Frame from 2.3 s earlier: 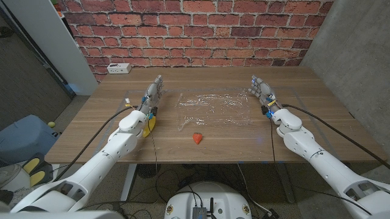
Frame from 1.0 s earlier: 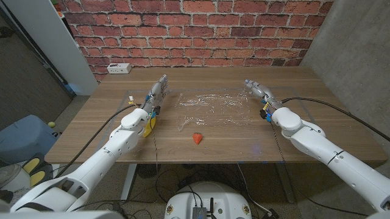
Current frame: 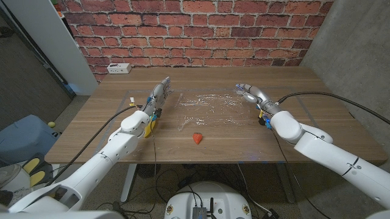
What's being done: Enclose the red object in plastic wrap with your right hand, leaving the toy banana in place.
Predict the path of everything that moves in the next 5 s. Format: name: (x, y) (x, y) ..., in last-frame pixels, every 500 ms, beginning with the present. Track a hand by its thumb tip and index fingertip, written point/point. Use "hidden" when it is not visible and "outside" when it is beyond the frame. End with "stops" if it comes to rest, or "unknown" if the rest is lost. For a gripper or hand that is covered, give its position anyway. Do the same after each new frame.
right hand: (236, 92)/(236, 85) (230, 98)/(230, 90) (223, 104)/(223, 95) (214, 110)/(214, 100) (204, 116)/(205, 105) (197, 122)/(196, 112) (192, 128)/(189, 118) (191, 135)/(186, 122) (195, 141)/(191, 128) (198, 144)/(192, 131) (200, 144)/(193, 134)

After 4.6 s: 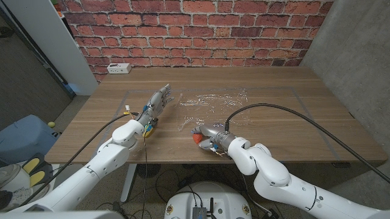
red toy strawberry: (197, 138) (200, 137) (202, 138) (203, 128) (204, 118) (206, 108) (206, 102) (208, 101) (210, 101) (214, 104) (217, 105)
right hand: (199, 144)/(192, 131) (200, 144)/(193, 134) (200, 142)/(194, 137) (203, 132)/(195, 127) (204, 123)/(196, 116) (205, 113)/(197, 106) (206, 107)/(198, 99) (207, 104)/(200, 98) (209, 104)/(203, 98) (211, 107)/(208, 101) (210, 110)/(213, 100)

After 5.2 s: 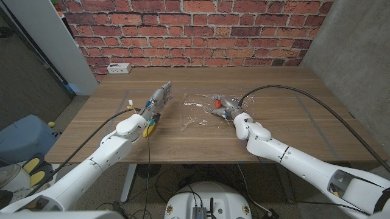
left hand: (173, 96)/(170, 82) (174, 98)/(172, 83) (175, 100)/(176, 86) (173, 100)/(179, 89) (176, 97)/(183, 92) (180, 96)/(185, 94) (183, 97)/(187, 96) (184, 98)/(188, 98) (185, 100)/(188, 101) (184, 103)/(185, 103) (184, 105)/(183, 103)
right hand: (210, 111)/(214, 98) (215, 106)/(216, 95) (219, 97)/(224, 88) (230, 96)/(236, 88) (239, 97)/(247, 90) (244, 100)/(252, 93) (248, 102)/(253, 96) (248, 102)/(252, 97) (241, 98)/(244, 94) (235, 94)/(238, 89) (227, 90)/(229, 84)

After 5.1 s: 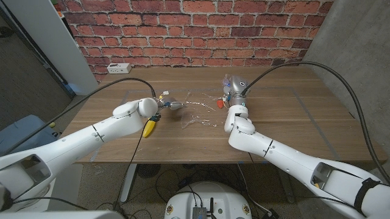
left hand: (183, 105)/(183, 103) (182, 105)/(182, 104) (181, 105)/(182, 105) (180, 105)/(182, 105) (179, 104)/(182, 103) (181, 103)/(179, 96) (183, 104)/(182, 92) (185, 106)/(186, 90) (189, 111)/(192, 94) (192, 117)/(197, 99) (195, 122)/(201, 104)
right hand: (225, 89)/(227, 83) (215, 88)/(217, 83) (205, 91)/(207, 85) (200, 94)/(200, 89) (194, 93)/(201, 89) (196, 91)/(202, 88) (201, 92)/(205, 86) (207, 94)/(210, 86) (214, 104)/(215, 94) (218, 115)/(219, 103) (222, 123)/(220, 110)

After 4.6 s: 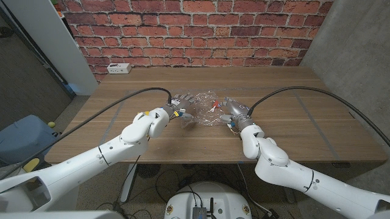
clear plastic wrap: (205, 109) (205, 109) (205, 110) (204, 110) (204, 110) (204, 108) (203, 106) (202, 105) (200, 103) (200, 101) (200, 100)
left hand: (193, 118)/(198, 100) (196, 123)/(202, 105) (197, 122)/(202, 109) (198, 122)/(202, 113) (199, 121)/(202, 116) (196, 117)/(200, 113) (194, 112)/(197, 108) (191, 106)/(195, 102) (190, 100)/(195, 98) (193, 95)/(197, 95) (196, 94)/(199, 95)
right hand: (219, 117)/(219, 105) (222, 125)/(221, 111) (223, 124)/(222, 114) (224, 124)/(223, 116) (225, 122)/(223, 118) (225, 115)/(223, 110) (224, 109)/(223, 103) (221, 104)/(220, 98) (220, 100)/(219, 94) (220, 96)/(219, 91) (219, 92)/(220, 85)

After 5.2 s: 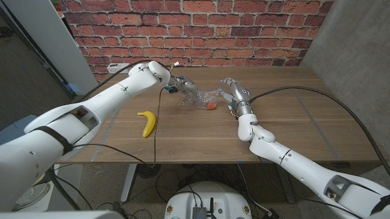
left hand: (197, 94)/(200, 96) (198, 92)/(201, 97) (199, 90)/(202, 96) (199, 90)/(203, 96) (200, 88)/(201, 92) (199, 82)/(197, 82) (199, 77)/(193, 73) (192, 68)/(184, 62) (182, 60)/(173, 53) (175, 56)/(166, 50) (172, 57)/(163, 52)
right hand: (219, 91)/(221, 81) (221, 94)/(221, 85) (216, 101)/(216, 90) (211, 106)/(209, 94) (207, 107)/(206, 96) (205, 108)/(204, 97) (203, 108)/(201, 99) (200, 106)/(198, 100) (198, 103)/(197, 103) stops

